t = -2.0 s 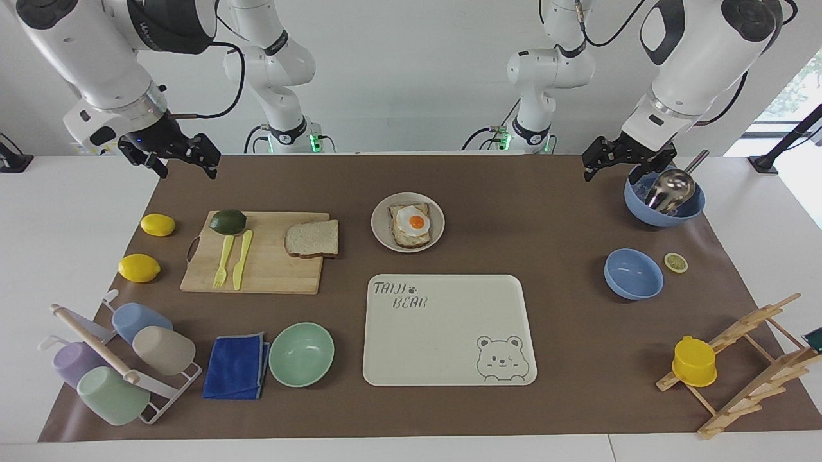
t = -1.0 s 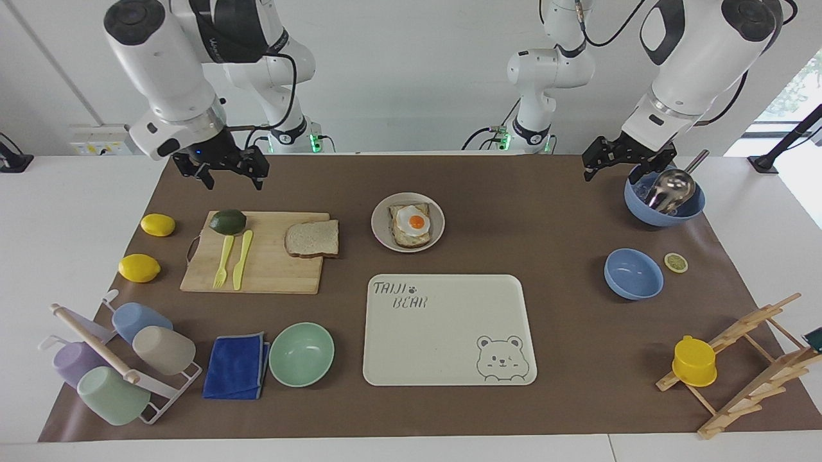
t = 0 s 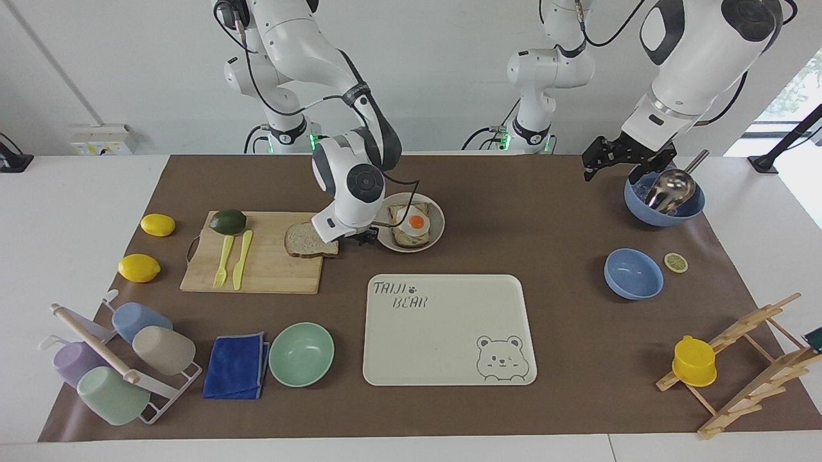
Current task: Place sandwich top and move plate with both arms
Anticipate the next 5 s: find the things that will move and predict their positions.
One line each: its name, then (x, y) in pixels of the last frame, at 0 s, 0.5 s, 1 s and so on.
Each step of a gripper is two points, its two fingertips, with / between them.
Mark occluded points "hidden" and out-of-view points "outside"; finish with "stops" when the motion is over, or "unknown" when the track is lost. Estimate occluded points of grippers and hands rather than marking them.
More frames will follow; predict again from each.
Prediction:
plain bread slice: (312, 239) (312, 239) (310, 239) (350, 226) (395, 221) (401, 223) stops
robot's left gripper: (590, 177)/(632, 179) (590, 177)/(632, 179) (590, 177)/(632, 179) (590, 176)/(632, 179) (590, 176)/(632, 179) (590, 177)/(632, 179) (588, 177)/(629, 179) (527, 183)/(565, 184) (449, 192)/(482, 191) (434, 213)/(463, 210) (433, 221)/(460, 221)
robot's right gripper: (330, 235)/(358, 242) (319, 234)/(347, 241) (323, 232)/(334, 235) (358, 211)/(362, 211) (410, 203)/(413, 203) (413, 211)/(419, 212) (386, 208)/(422, 211) (246, 184)/(287, 191) (207, 174)/(249, 182) (181, 174)/(224, 179) (172, 170)/(217, 173)

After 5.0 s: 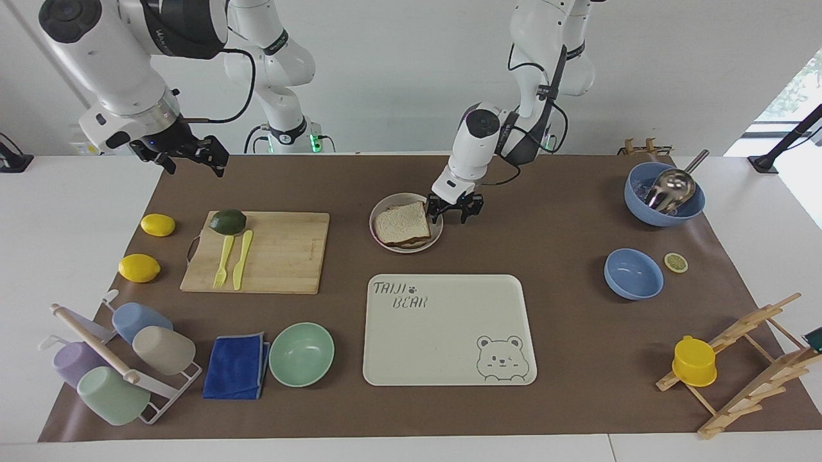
plain bread slice: (402, 223) (402, 223) (405, 223) (413, 230) (431, 243) (447, 291) (450, 324) stops
round beige plate: (407, 222) (407, 222) (408, 222) (417, 228) (435, 240) (447, 287) (452, 320) stops
toast with fried egg: (408, 226) (409, 226) (410, 226) (418, 232) (435, 245) (448, 291) (452, 322) stops
robot's left gripper: (433, 221)/(460, 221) (436, 222)/(451, 222) (439, 221)/(441, 222) (448, 224)/(450, 224) (473, 233)/(475, 233) (488, 286)/(489, 286) (491, 312)/(493, 312) (488, 313)/(492, 313) (500, 305)/(528, 304) (574, 248)/(612, 247) (611, 173)/(654, 170)

